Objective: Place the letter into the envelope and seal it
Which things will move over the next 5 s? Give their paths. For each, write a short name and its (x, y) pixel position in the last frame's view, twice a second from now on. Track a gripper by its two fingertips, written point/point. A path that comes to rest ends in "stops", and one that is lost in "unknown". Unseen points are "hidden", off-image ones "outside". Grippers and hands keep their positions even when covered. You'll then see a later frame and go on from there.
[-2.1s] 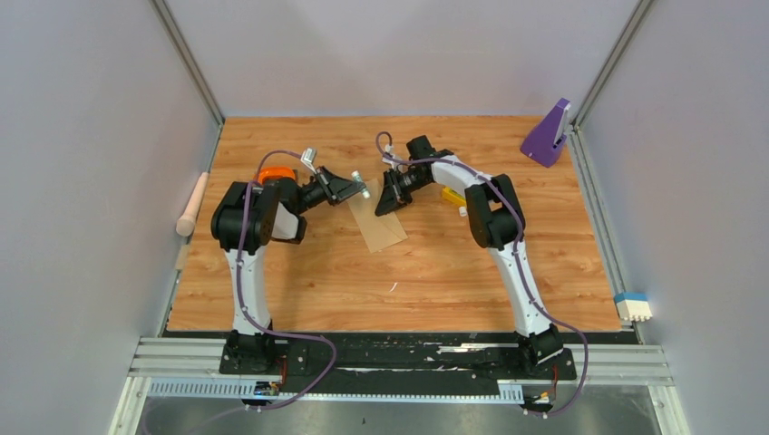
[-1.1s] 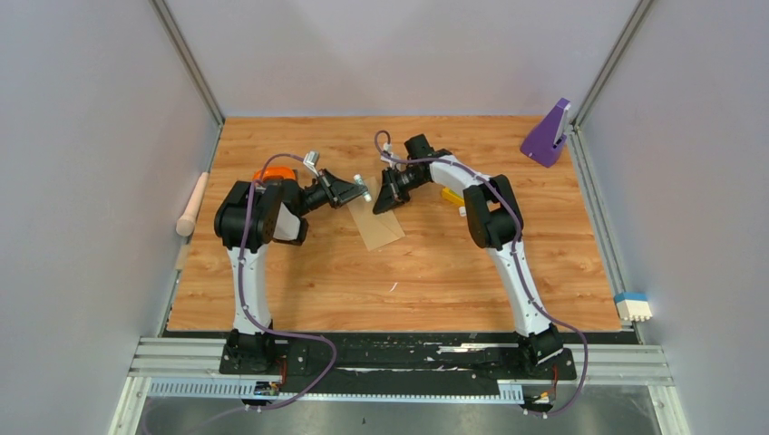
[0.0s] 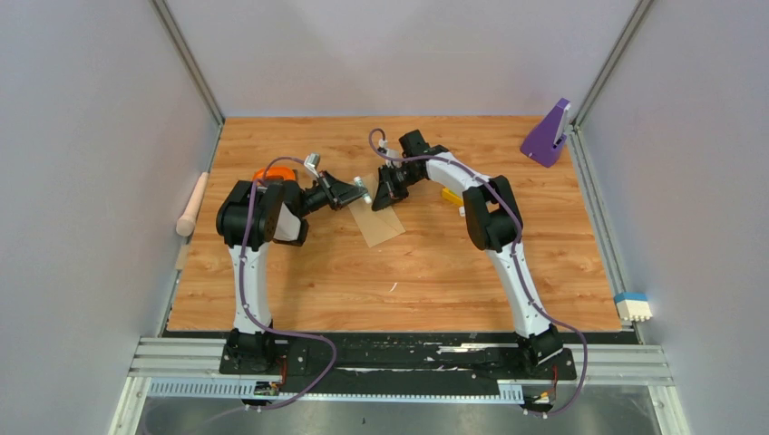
green and white glue stick: (363, 189) (362, 189) (362, 189) (353, 188) (332, 190) (318, 200) (320, 204) (332, 202) stops
robot's left gripper: (366, 189)/(366, 189) (365, 189)/(365, 189) (366, 189)/(366, 189) (361, 187)/(361, 187) (333, 185)/(333, 185) (318, 195)/(318, 195) (305, 207)/(320, 200) (323, 177)/(335, 172) (361, 190)/(365, 188) (362, 197)/(362, 197) (363, 197)/(363, 197)

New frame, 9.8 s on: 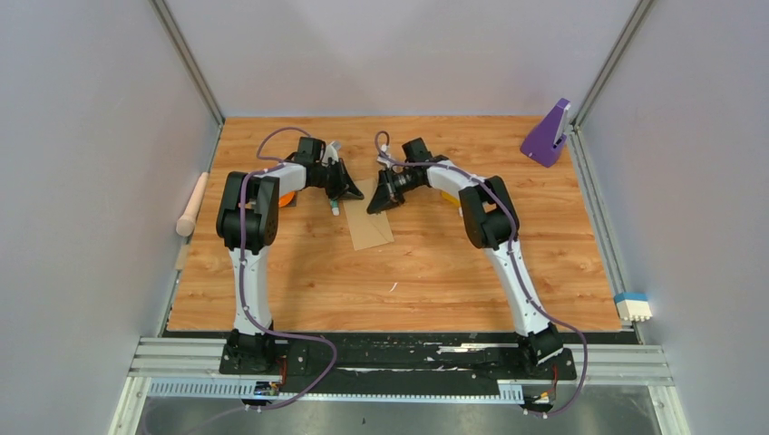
robot's left gripper: (363, 197)/(363, 197) (363, 197)/(363, 197) (363, 198)/(363, 198) (362, 196)/(362, 196) (353, 185)/(364, 179) (334, 163)/(349, 165) (315, 156)/(327, 179) (315, 187)/(335, 194) (325, 191)/(343, 195) (327, 199)/(341, 201) (322, 185)/(342, 194)
robot's right gripper: (369, 212)/(369, 212) (368, 213)/(369, 214) (373, 221)/(373, 221) (374, 178)/(375, 178) (418, 175)/(419, 175) (449, 200)/(452, 199) (450, 206)/(455, 203) (450, 207)/(455, 204) (449, 208)/(454, 205) (449, 209)/(454, 206) (455, 215)/(460, 211)

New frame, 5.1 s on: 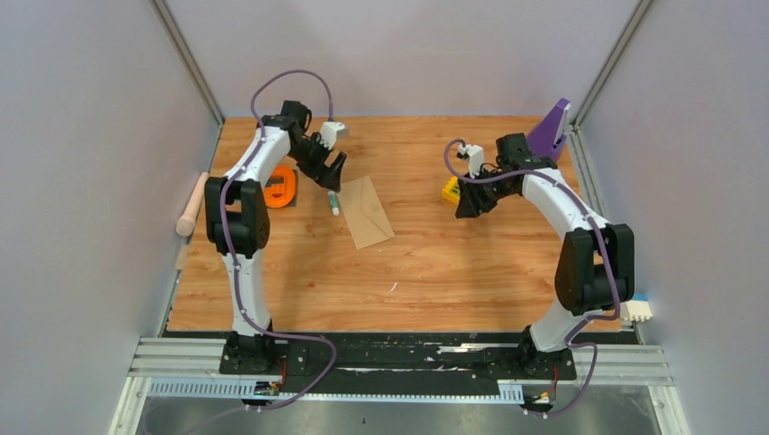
green and white glue stick: (334, 203) (334, 203) (334, 203) hidden hidden (354, 193) (374, 179) (402, 150) (415, 143) (422, 148) (424, 150)
robot's left gripper: (323, 176)/(340, 190) (325, 178)/(312, 205) (339, 191)/(321, 210) (338, 199)/(323, 212) (330, 204)/(328, 206) (332, 212)/(330, 215) (383, 178)/(383, 180) (408, 143)/(407, 144) (416, 144)/(415, 144) (429, 153)/(428, 154) (429, 154)/(429, 154)
robot's right gripper: (457, 215)/(462, 211) (460, 217)/(466, 213) (462, 218)/(467, 214) (461, 218)/(467, 214) (466, 218)/(471, 215) (462, 227)/(467, 225) (443, 213)/(446, 188) (424, 198)/(426, 183) (443, 183)/(441, 175) (425, 178)/(420, 177) (424, 176)/(421, 176)

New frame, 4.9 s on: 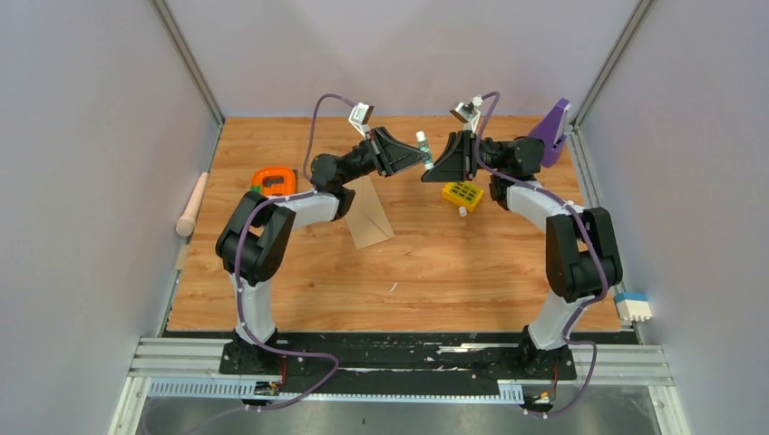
robot's right gripper: (424, 176)/(421, 176) (424, 173)/(421, 172) (423, 170)/(421, 170) (417, 169)/(420, 167) (415, 170)/(424, 163) (428, 174)/(435, 162) (430, 185)/(427, 183) (429, 177)/(427, 177) (428, 176)/(426, 176) (427, 174)/(425, 174) (424, 165)/(424, 164)

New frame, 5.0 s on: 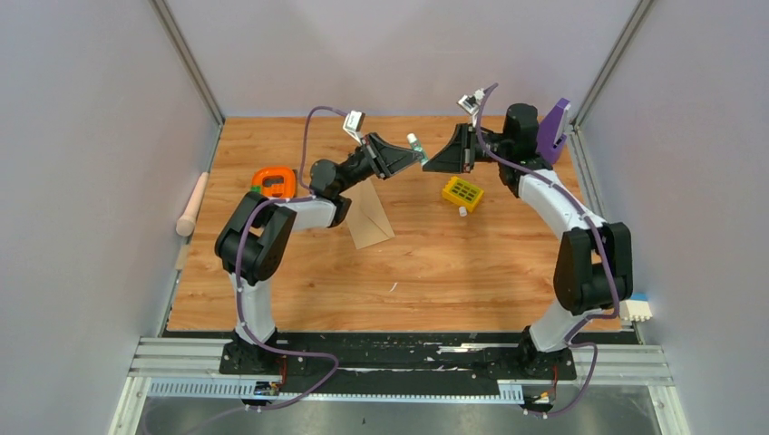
green and white glue stick: (418, 150) (417, 151) (409, 151) (395, 161) (383, 172) (376, 186) (374, 195) stops
robot's left gripper: (424, 155)/(424, 155) (423, 156)/(423, 156) (417, 156)/(417, 156) (413, 169)/(413, 170) (385, 178)/(385, 180) (371, 192)/(372, 194) (374, 199)/(375, 201) stops
robot's right gripper: (424, 165)/(424, 165) (418, 170)/(422, 167) (411, 173)/(419, 164) (423, 186)/(445, 155) (451, 224)/(466, 207) (458, 232)/(469, 228) (457, 217)/(470, 213) (456, 210)/(471, 206) (457, 210)/(466, 208) stops

